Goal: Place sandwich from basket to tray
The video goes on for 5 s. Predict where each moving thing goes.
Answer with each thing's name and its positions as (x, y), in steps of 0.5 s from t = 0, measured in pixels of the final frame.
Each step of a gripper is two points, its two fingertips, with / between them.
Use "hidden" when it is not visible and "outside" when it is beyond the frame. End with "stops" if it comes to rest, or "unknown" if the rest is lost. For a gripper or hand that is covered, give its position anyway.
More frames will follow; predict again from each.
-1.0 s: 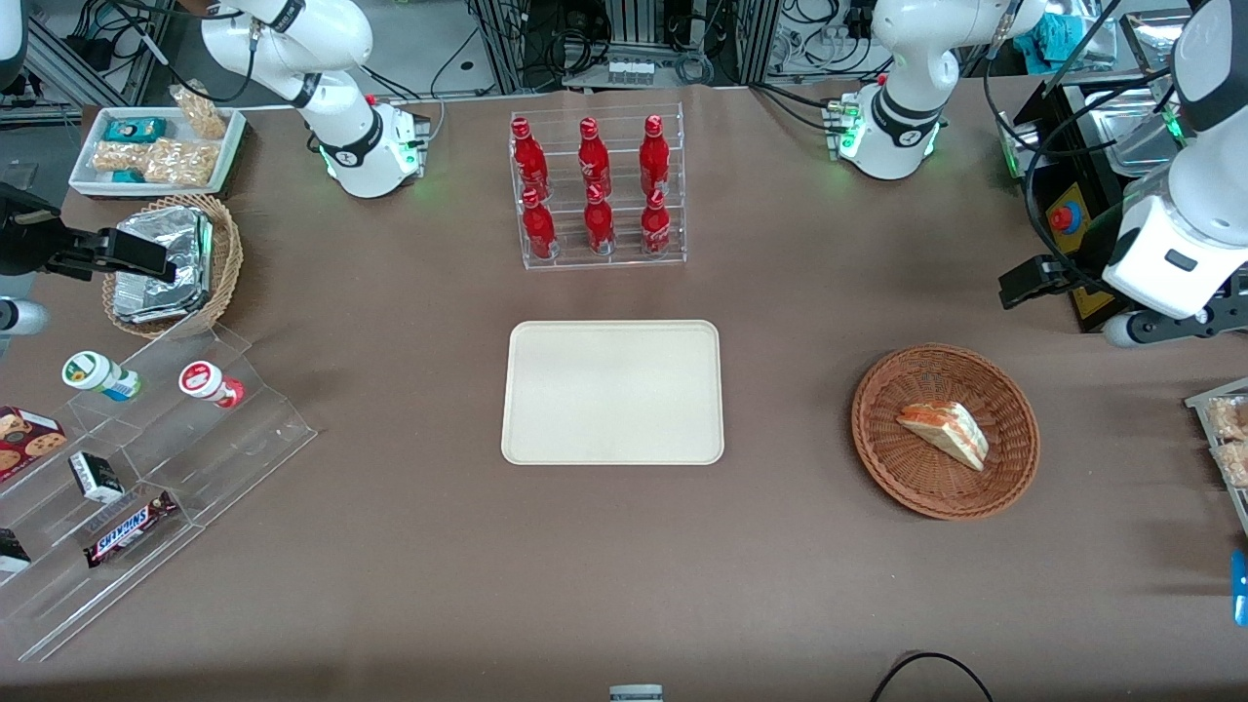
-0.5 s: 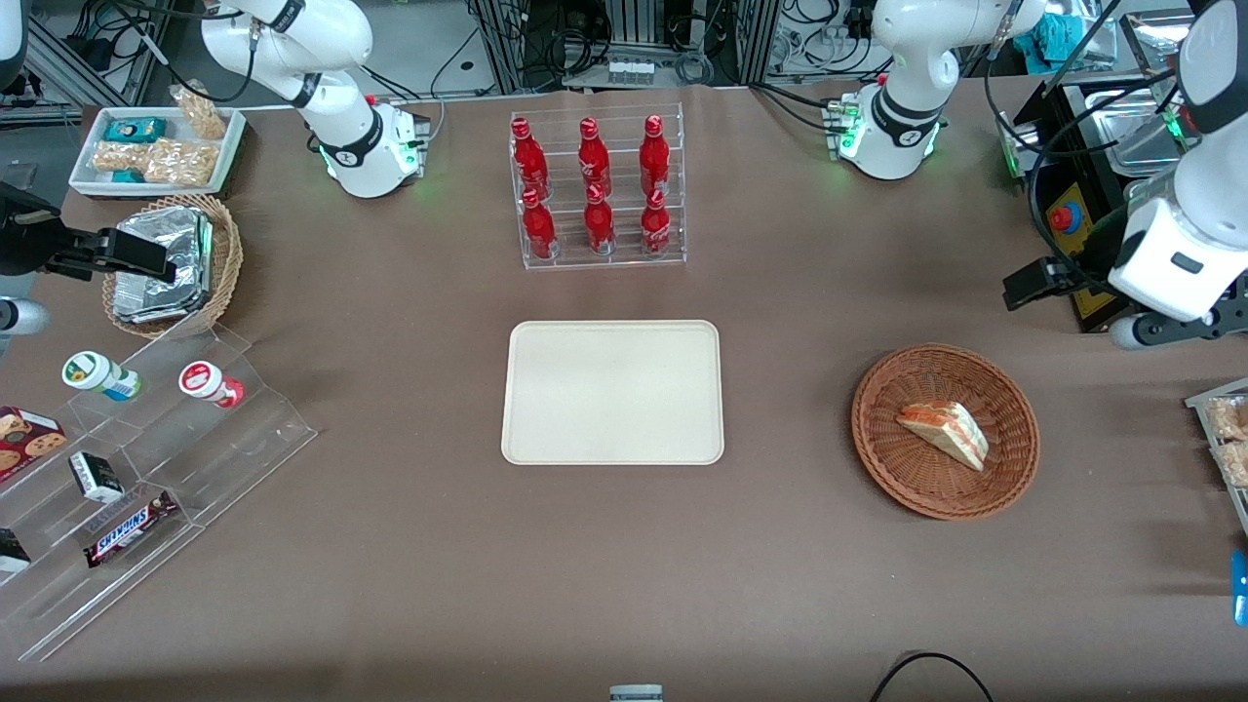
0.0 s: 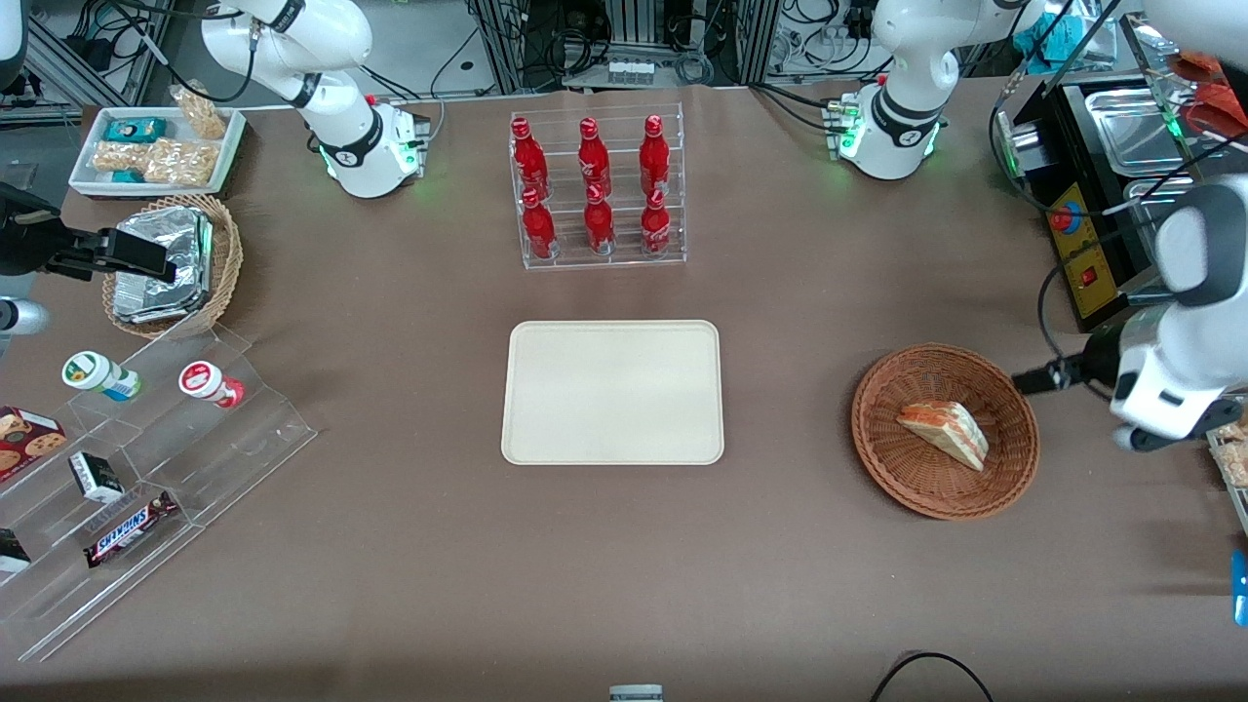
wrapped triangular sandwich: (944, 431) (944, 431) (944, 431) (944, 431) (944, 431) (858, 419) (765, 406) (648, 379) (620, 375) (613, 368) (612, 363)
gripper: (1017, 380)/(1076, 358) (980, 425)/(1020, 393) (969, 439)/(1001, 400) (937, 447)/(966, 407) (935, 442)/(956, 410) (932, 438)/(938, 429) (764, 381)/(773, 377) (637, 348)/(647, 346) (601, 359)/(623, 356) (587, 370)/(636, 364) (615, 381)/(670, 369)

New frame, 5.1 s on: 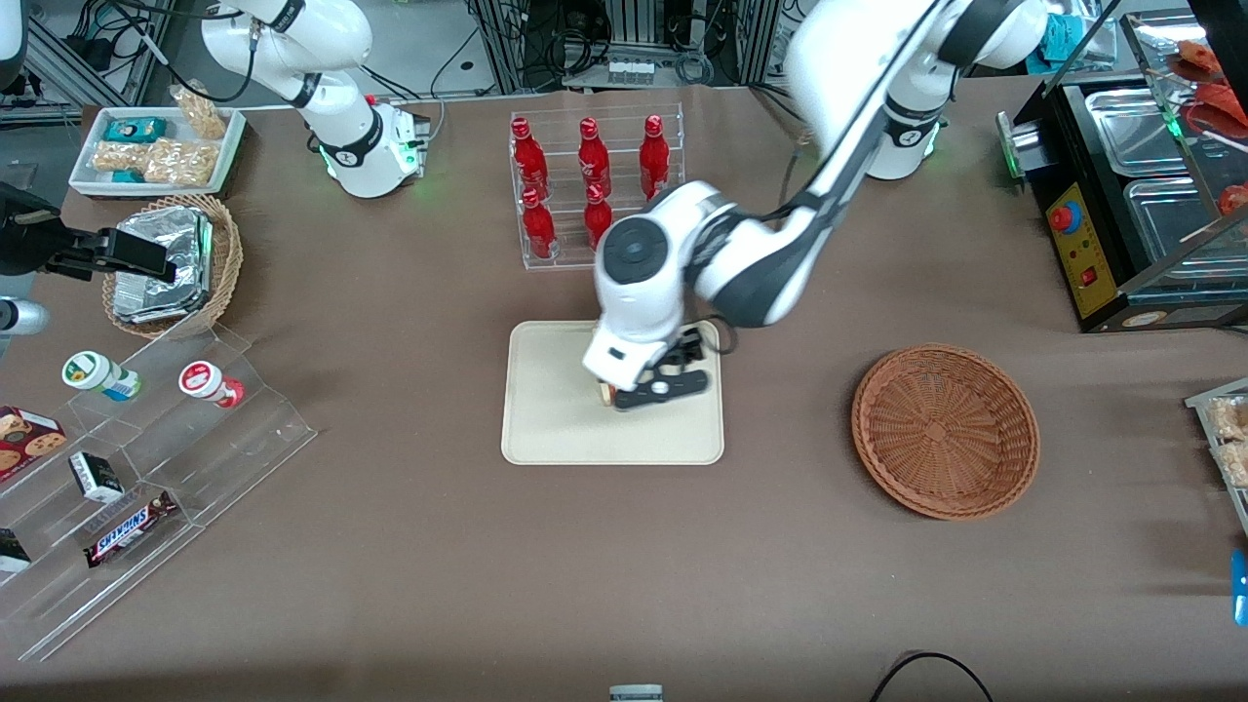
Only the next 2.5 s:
gripper: (624, 382)/(681, 368) (763, 372)/(827, 358) (928, 307)/(1001, 295) (1000, 241)/(1079, 231) (988, 248)/(1067, 242) (1004, 237)/(1085, 229)

